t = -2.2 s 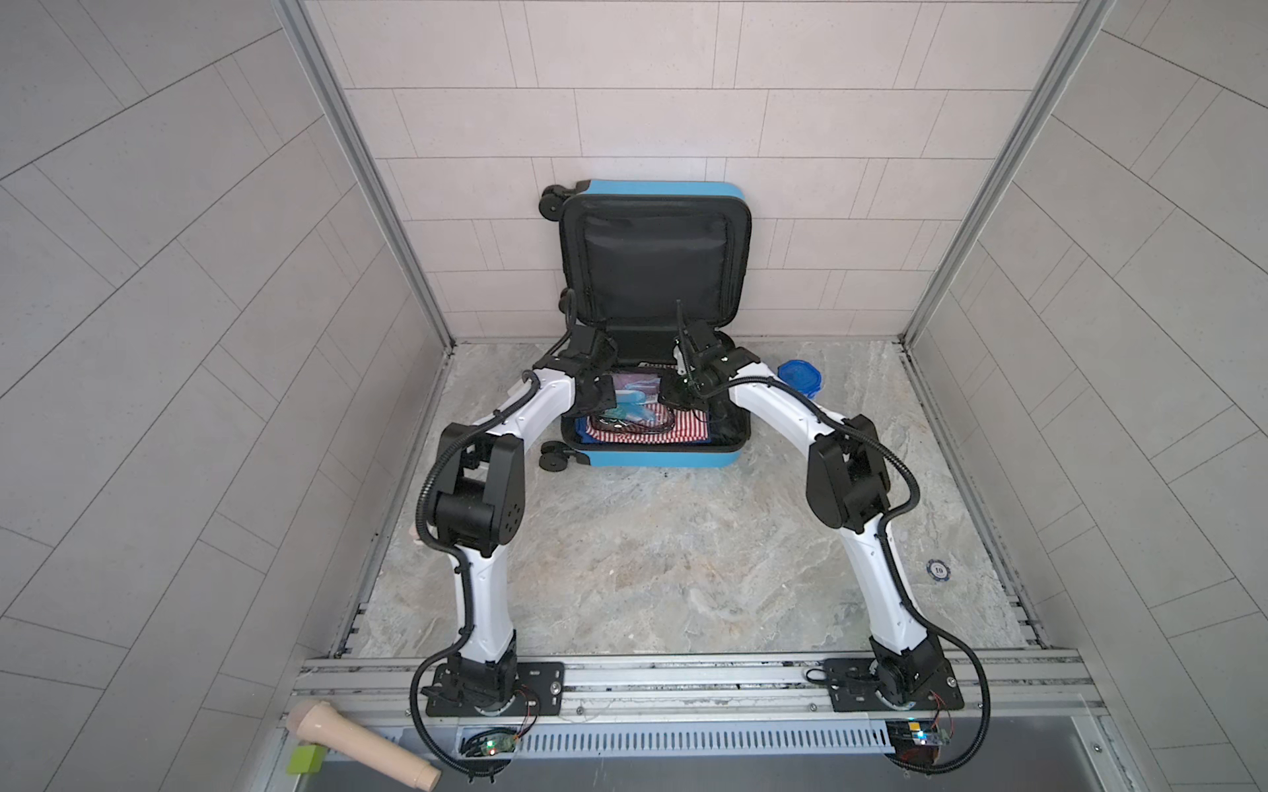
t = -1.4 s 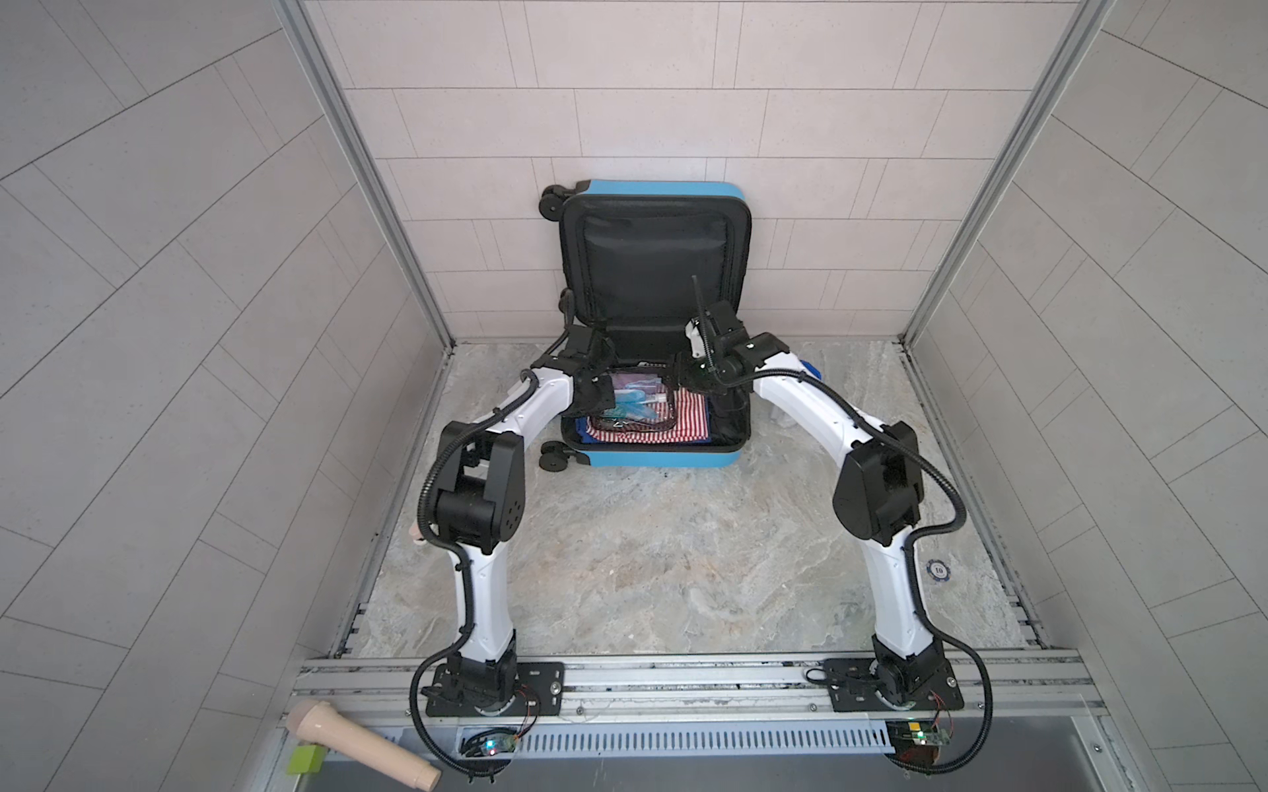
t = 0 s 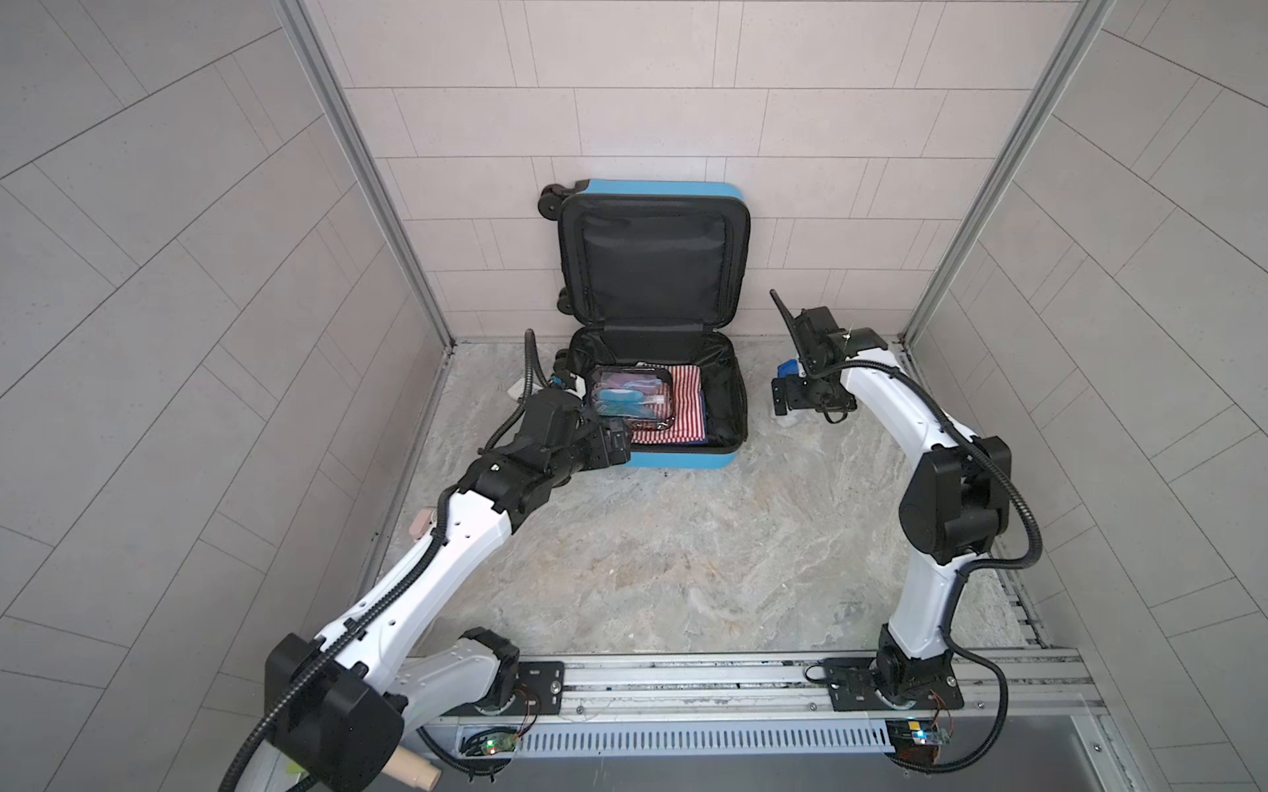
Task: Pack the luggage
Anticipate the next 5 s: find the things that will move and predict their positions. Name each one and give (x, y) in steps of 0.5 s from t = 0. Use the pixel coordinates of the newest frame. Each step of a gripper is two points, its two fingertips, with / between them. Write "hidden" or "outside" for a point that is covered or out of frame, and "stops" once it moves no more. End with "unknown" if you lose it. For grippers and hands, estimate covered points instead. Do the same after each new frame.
clear container with blue lid: (795, 392) (795, 392) (799, 391) (801, 390) (802, 390) (789, 361) (703, 345) (655, 334) (643, 349) stops
left gripper: (628, 459)/(626, 432) (633, 473)/(631, 441) (634, 474)/(632, 444) (634, 472)/(632, 443) (634, 471)/(632, 442) (611, 417)/(607, 392) (614, 407)/(608, 385) (611, 411)/(605, 391) (605, 415)/(599, 395) (604, 416)/(598, 396) (589, 417)/(583, 396)
right gripper: (777, 412)/(775, 382) (775, 397)/(773, 367) (776, 386)/(774, 358) (779, 384)/(778, 356) (783, 384)/(783, 356) (783, 357)/(785, 327) (718, 348)/(711, 324) (672, 335)/(667, 313) (663, 353)/(656, 329) (669, 362)/(662, 337) (684, 349)/(679, 326)

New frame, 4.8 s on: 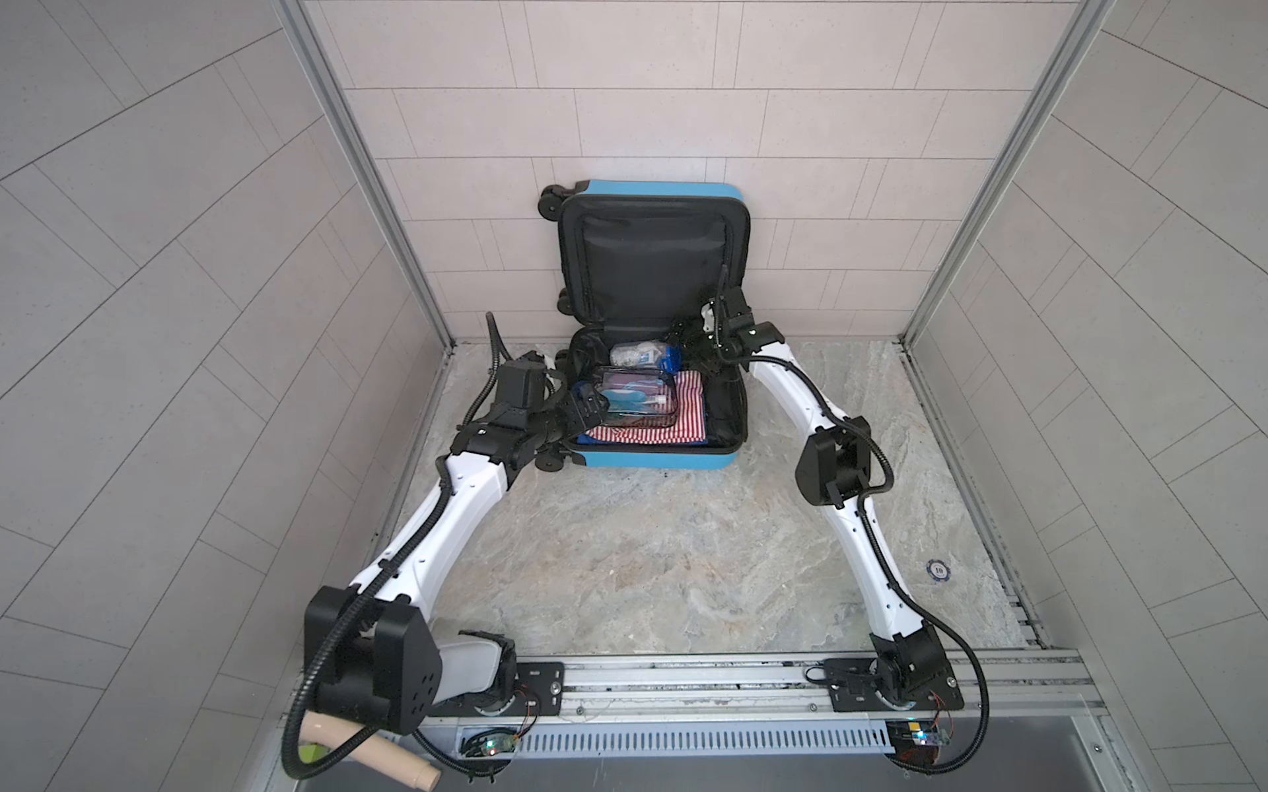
blue hard-shell suitcase: (652, 325) (652, 325) (652, 325) (652, 325) (652, 325) (655, 325) (668, 323) (685, 325) (703, 328) stops
clear toiletry pouch with black trim: (634, 398) (634, 398) (634, 398) (634, 398) (634, 398) (640, 398) (656, 398) (673, 400) (689, 403) stops
clear container with blue lid: (646, 358) (645, 357) (644, 358) (644, 358) (644, 358) (647, 357) (661, 355) (676, 357) (691, 360) stops
left gripper: (604, 416)/(598, 396) (577, 419)/(572, 397) (563, 422)/(559, 399) (563, 426)/(561, 405) (569, 429)/(567, 409) (577, 431)/(575, 411) (598, 428)/(596, 409) (610, 424)/(608, 402) (620, 419)/(618, 394) (627, 381)/(625, 350) (626, 336)/(623, 305)
right gripper: (676, 356)/(670, 333) (684, 352)/(680, 329) (675, 365)/(671, 344) (675, 357)/(671, 339) (730, 365)/(729, 339) (747, 384)/(746, 359) (763, 401)/(761, 379) (780, 400)/(778, 378) (796, 395)/(794, 374) (779, 422)/(777, 394) (769, 455)/(767, 423)

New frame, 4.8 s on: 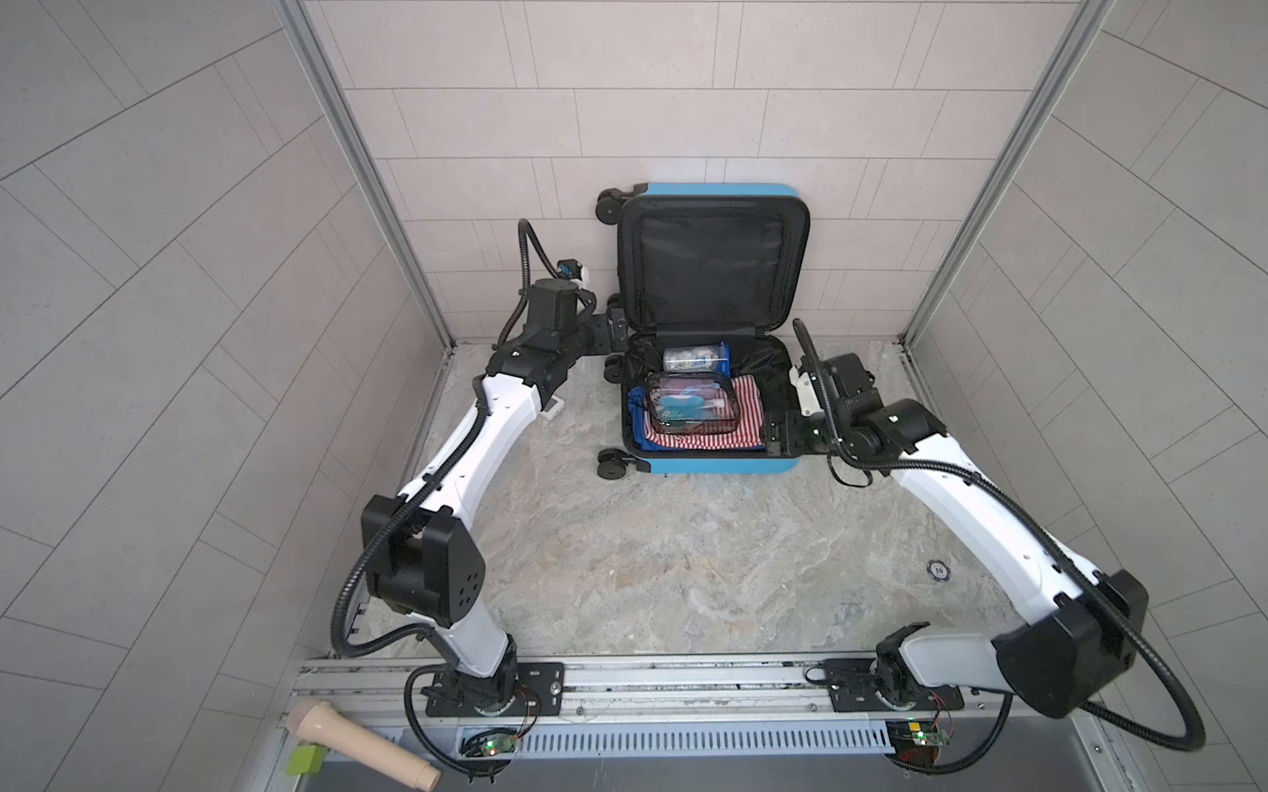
blue hard-shell suitcase: (707, 329) (707, 329) (707, 329) (707, 329) (707, 329) (709, 329) (711, 330) (714, 338) (718, 365) (709, 386) (705, 388)
left gripper: (626, 346)/(624, 313) (625, 314)/(621, 289) (623, 290)/(619, 269) (622, 275)/(617, 257) (625, 270)/(617, 253) (626, 267)/(620, 251) (629, 281)/(622, 266) (629, 310)/(621, 295) (634, 381)/(625, 368) (622, 469)/(608, 451) (592, 471)/(583, 438)
right gripper: (769, 451)/(767, 420) (770, 462)/(768, 430) (775, 478)/(773, 447) (775, 490)/(773, 461) (773, 493)/(771, 465) (771, 491)/(769, 465) (768, 490)/(766, 467) (767, 487)/(765, 466) (774, 491)/(774, 469) (789, 511)/(792, 489) (787, 513)/(792, 491)

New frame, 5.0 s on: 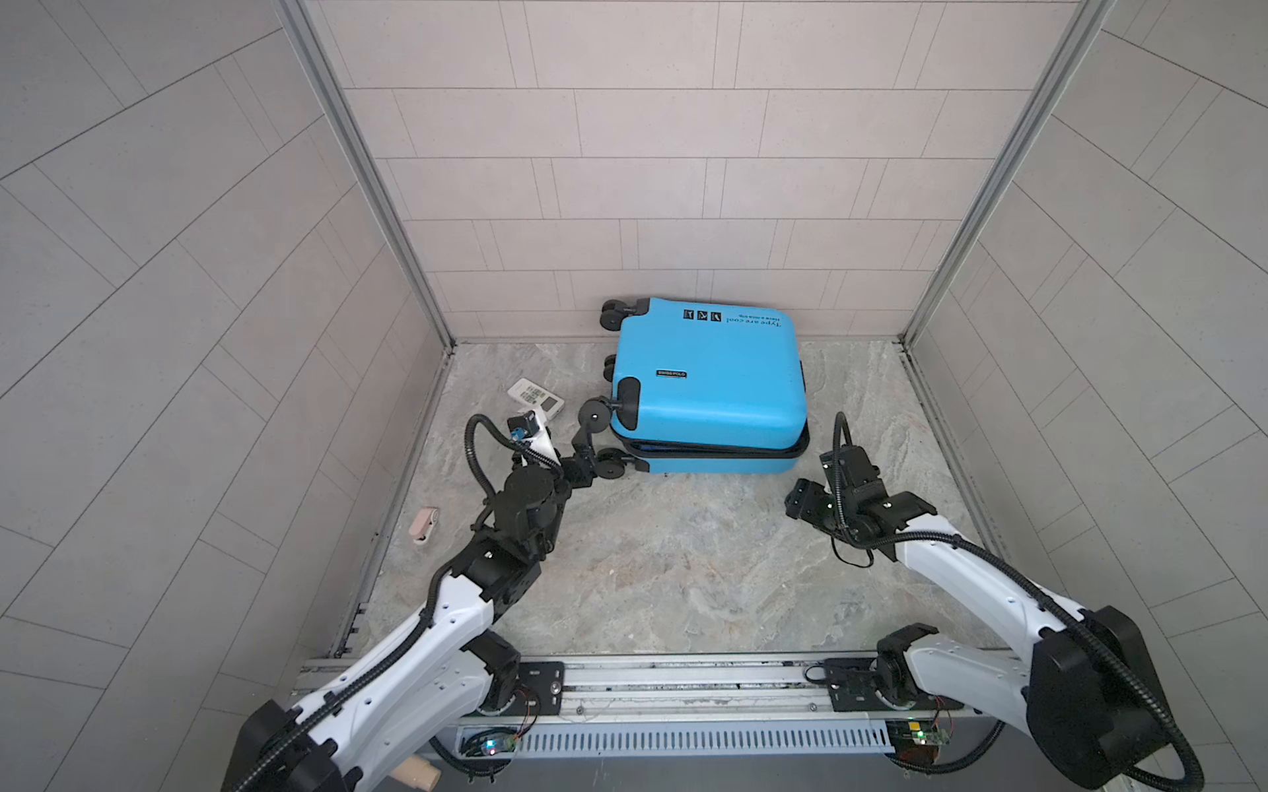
blue hard-shell suitcase: (705, 388) (705, 388) (713, 393) (724, 394) (705, 382) (705, 382) (705, 382) (709, 384) (722, 394) (727, 402) (716, 403)
left gripper: (592, 471)/(583, 438) (587, 405)/(579, 381) (613, 402)/(609, 377) (676, 463)/(672, 438) (717, 507)/(719, 483) (628, 419)/(627, 394) (585, 373)/(578, 349) (598, 377)/(593, 355) (626, 422)/(623, 401) (641, 467)/(639, 447) (634, 502)/(631, 481)
right gripper: (787, 513)/(792, 491) (775, 496)/(779, 476) (785, 479)/(791, 459) (794, 450)/(802, 430) (783, 408)/(792, 388) (794, 413)/(809, 390) (798, 425)/(812, 400) (797, 420)/(809, 394) (809, 409)/(812, 383) (819, 417)/(818, 391) (819, 454)/(826, 428)

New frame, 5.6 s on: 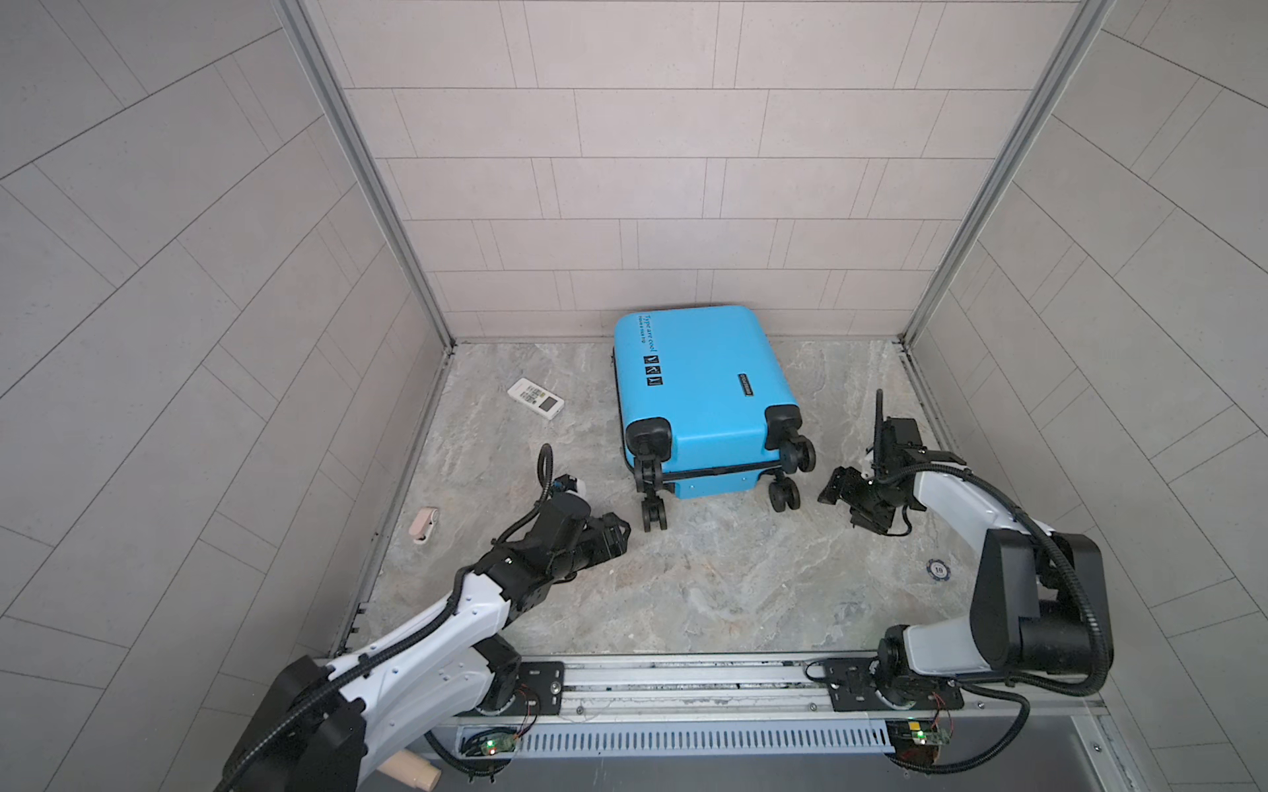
left gripper: (626, 544)/(622, 521) (640, 534)/(633, 509) (653, 523)/(643, 498) (663, 518)/(652, 492) (662, 532)/(652, 508) (651, 535)/(645, 506) (634, 530)/(630, 492) (651, 505)/(647, 478) (675, 488)/(671, 464) (632, 489)/(632, 455) (616, 509)/(616, 475)
right gripper: (820, 499)/(836, 473) (799, 495)/(811, 471) (778, 492)/(785, 469) (762, 488)/(765, 466) (766, 486)/(768, 460) (784, 495)/(802, 474) (792, 494)/(806, 472) (769, 490)/(770, 463) (744, 486)/(739, 460) (697, 489)/(688, 463) (682, 485)/(670, 465)

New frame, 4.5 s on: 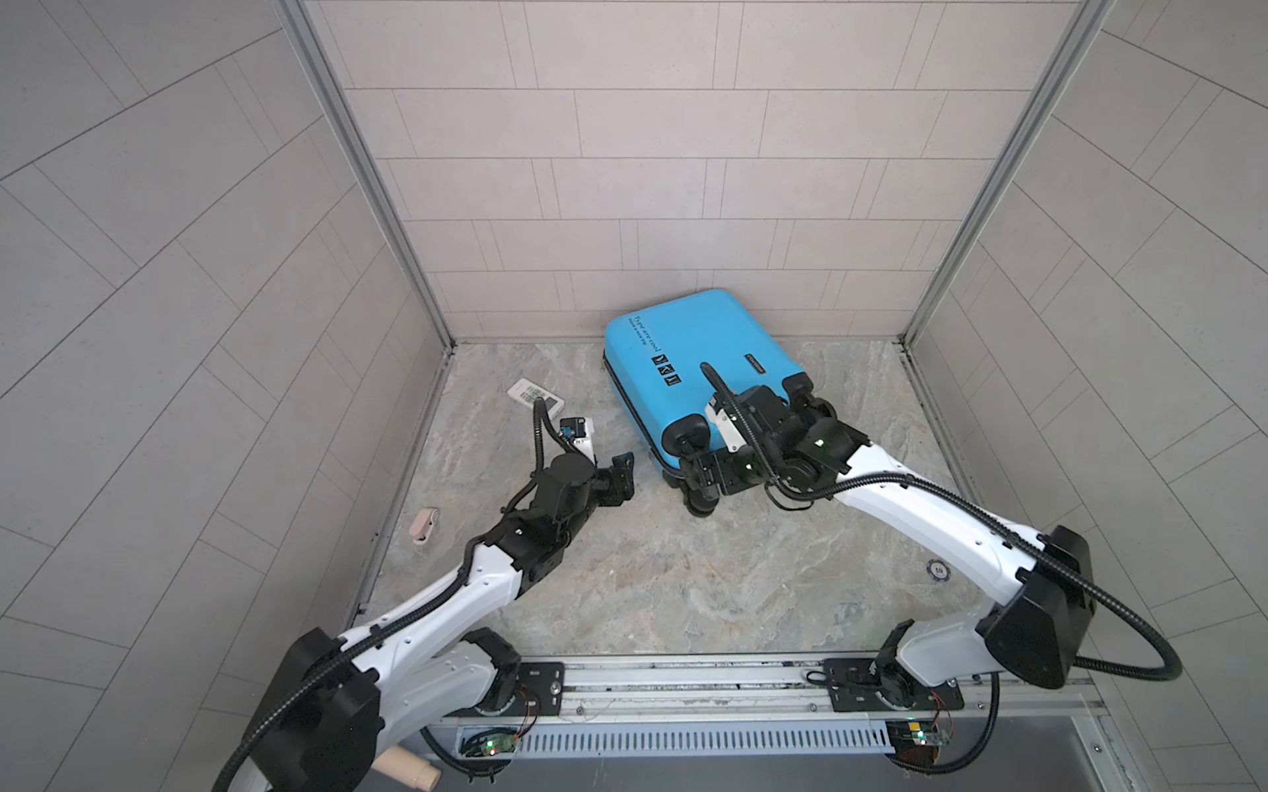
left gripper: (632, 489)/(632, 455) (616, 509)/(616, 475) (631, 508)/(639, 475) (645, 498)/(659, 471) (655, 486)/(668, 464) (662, 477)/(673, 460) (667, 471)/(675, 458) (667, 469)/(675, 457) (666, 469)/(674, 457) (666, 476)/(674, 461) (669, 482)/(677, 466)

